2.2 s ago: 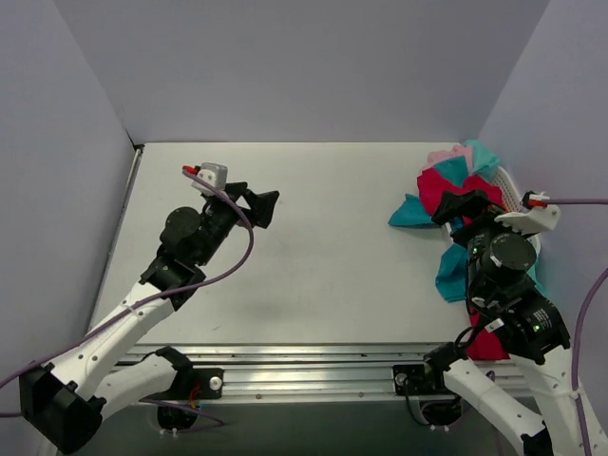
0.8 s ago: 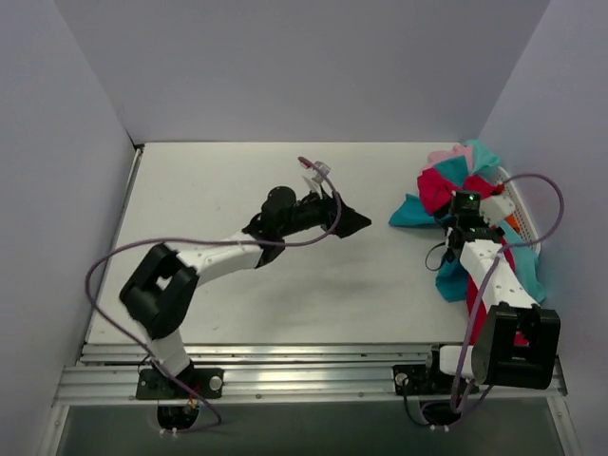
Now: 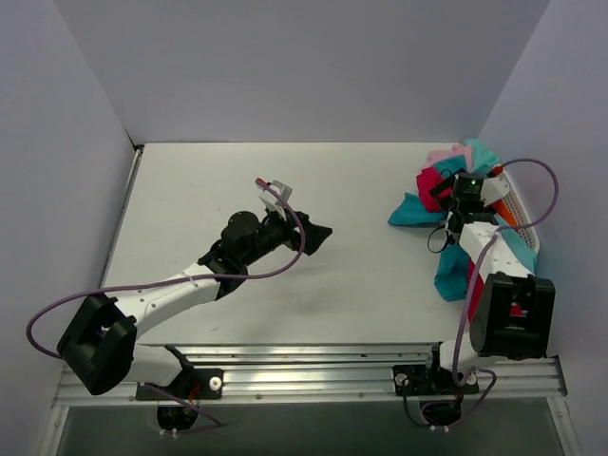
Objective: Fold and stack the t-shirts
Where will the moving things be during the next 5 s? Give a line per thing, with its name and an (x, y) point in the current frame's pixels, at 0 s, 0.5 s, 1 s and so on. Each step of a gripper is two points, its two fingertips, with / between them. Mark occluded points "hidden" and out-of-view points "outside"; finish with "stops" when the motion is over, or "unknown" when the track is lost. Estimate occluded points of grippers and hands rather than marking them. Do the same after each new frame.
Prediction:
red t-shirt: (478, 252) (478, 252) (478, 252) (477, 250) (453, 245) (372, 239) (271, 233) stops
robot's left gripper: (309, 216)/(331, 229) (306, 217)/(329, 230) (307, 221)/(330, 233) (307, 224)/(331, 236) (308, 224)/(331, 236) (255, 206)/(284, 210) (226, 229)/(258, 226) (198, 240)/(227, 227) (212, 250)/(240, 239) (215, 239)/(237, 229) (211, 244)/(231, 233)
robot's right gripper: (438, 192)/(455, 215) (429, 180)/(448, 203) (443, 191)/(461, 215) (454, 208)/(454, 208) (447, 178)/(447, 178) (270, 178)/(298, 183) (305, 212)/(337, 218) (313, 238)/(343, 245) (311, 242)/(341, 249) stops

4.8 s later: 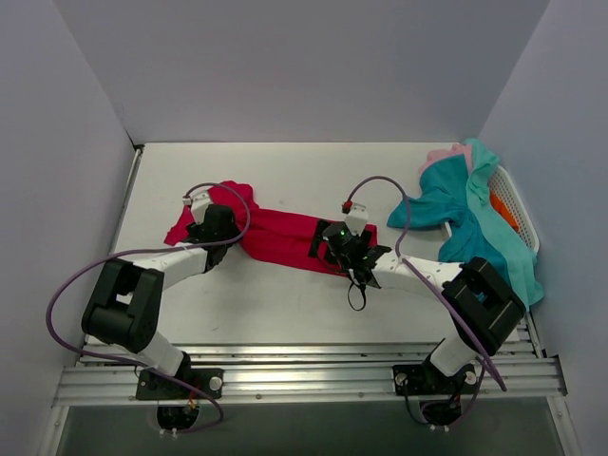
red t-shirt: (271, 233) (271, 233) (271, 233) (270, 233) (269, 233) (269, 234) (271, 237) (271, 239) (265, 242) (253, 237) (247, 229)
robot's left gripper: (212, 242)/(233, 231) (212, 250)/(231, 239) (214, 248)/(228, 240) (219, 244)/(222, 243) (219, 240)/(219, 240) (205, 217)/(205, 217) (194, 221)/(194, 221) (188, 220)/(188, 220) (183, 199)/(183, 199) (184, 163)/(184, 163) (193, 141)/(193, 141)
robot's right gripper: (313, 246)/(343, 253) (314, 249)/(343, 255) (315, 250)/(344, 257) (315, 250)/(344, 257) (318, 253)/(347, 259) (338, 243)/(367, 253) (346, 238)/(373, 250) (348, 227)/(375, 240) (333, 219)/(360, 230) (298, 223)/(326, 230) (300, 224)/(328, 231)

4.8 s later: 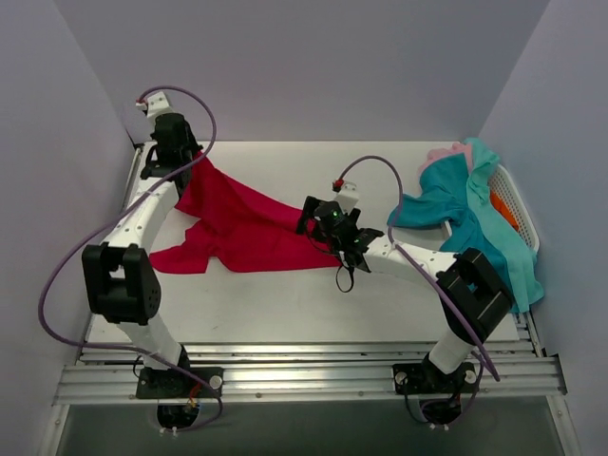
red t-shirt: (247, 228) (247, 231) (247, 232) (247, 232) (247, 232) (249, 233) (267, 244) (273, 257) (281, 262) (286, 249) (283, 239)
robot's left gripper: (185, 140)/(185, 140) (194, 158)/(194, 158) (186, 161)/(186, 161) (188, 163)/(188, 163) (190, 164)/(190, 164) (194, 174)/(194, 174) (192, 168)/(192, 168) (117, 177)/(117, 177) (164, 136)/(164, 136) (218, 157)/(220, 156) (187, 127)/(215, 117)
robot's right gripper: (300, 222)/(328, 229) (297, 229)/(322, 234) (322, 222)/(343, 230) (320, 222)/(337, 228) (327, 227)/(329, 227) (330, 222)/(330, 222) (351, 202)/(351, 202) (436, 195)/(436, 195) (389, 165)/(389, 165) (379, 181)/(385, 184) (384, 147)/(409, 166)

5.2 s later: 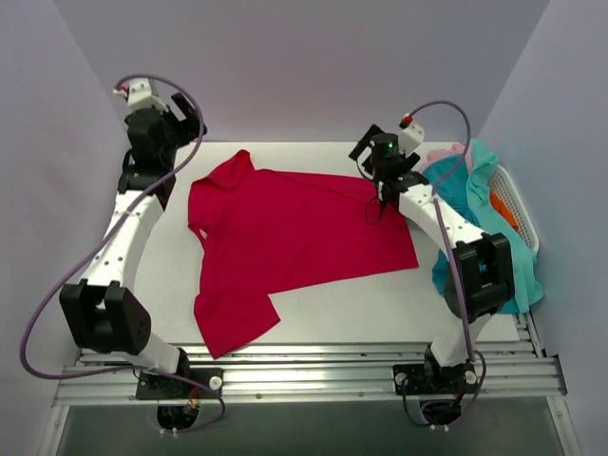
red t-shirt: (283, 239) (283, 239) (283, 239) (283, 239) (283, 239) (281, 234) (276, 229) stops
robot's left gripper: (169, 127)/(199, 114) (209, 191)/(234, 180) (205, 189)/(228, 175) (205, 180)/(226, 164) (214, 176)/(220, 171) (200, 146)/(204, 143) (170, 165)/(186, 147) (169, 187)/(184, 165) (177, 207)/(192, 184) (194, 198)/(196, 196) (186, 177)/(186, 177)
robot's right gripper: (360, 150)/(386, 168) (338, 206)/(360, 217) (337, 205)/(360, 216) (340, 204)/(362, 215) (346, 206)/(368, 217) (346, 206)/(367, 216) (347, 205)/(367, 216) (352, 202)/(372, 213) (361, 201)/(382, 213) (364, 207)/(385, 219) (366, 206)/(387, 219)

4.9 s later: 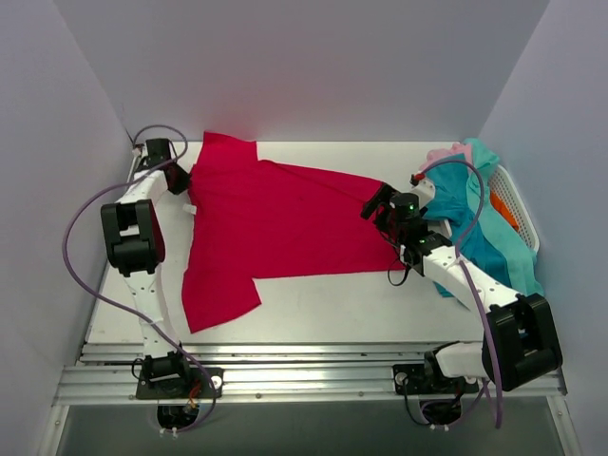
red t-shirt: (275, 226) (265, 217) (265, 217) (265, 217) (265, 216) (265, 215) (265, 215) (266, 215) (276, 212) (289, 210) (289, 210)
robot's left gripper: (189, 185)/(189, 185) (169, 188)/(188, 171) (158, 208)/(179, 187) (160, 217)/(181, 196) (162, 221)/(183, 201) (162, 221)/(183, 200) (163, 220)/(183, 200) (163, 220)/(183, 200) (163, 220)/(183, 200) (163, 218)/(185, 197) (191, 247)/(216, 229)
robot's right gripper: (366, 206)/(387, 219) (368, 205)/(389, 218) (340, 192)/(357, 201) (341, 190)/(357, 199) (340, 193)/(355, 202) (339, 189)/(352, 197) (346, 193)/(346, 193) (349, 179)/(349, 179) (381, 155)/(384, 159) (369, 145)/(388, 161) (338, 204)/(365, 218)

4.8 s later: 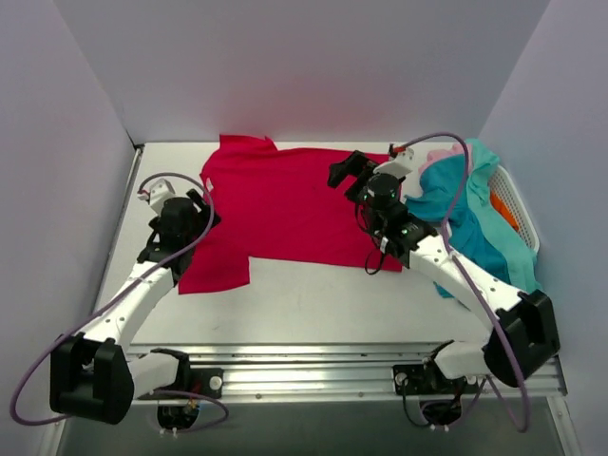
red t-shirt: (289, 210) (289, 210) (293, 206) (290, 211) (286, 225) (285, 226) (285, 226) (285, 226) (285, 226) (285, 223) (285, 220)
robot's left gripper: (187, 229)/(212, 210) (203, 273)/(228, 255) (234, 246)/(234, 246) (230, 259)/(230, 259) (205, 289)/(231, 273) (192, 285)/(219, 267) (203, 315)/(230, 298) (215, 320)/(228, 313) (214, 304)/(242, 290) (231, 282)/(232, 282) (225, 277)/(225, 276)
robot's right gripper: (335, 166)/(362, 180) (351, 241)/(379, 256) (352, 237)/(380, 253) (350, 239)/(378, 254) (351, 249)/(379, 265) (349, 256)/(376, 270) (331, 258)/(358, 270) (319, 264)/(346, 273) (319, 263)/(346, 272) (337, 261)/(361, 271) (384, 261)/(405, 284)

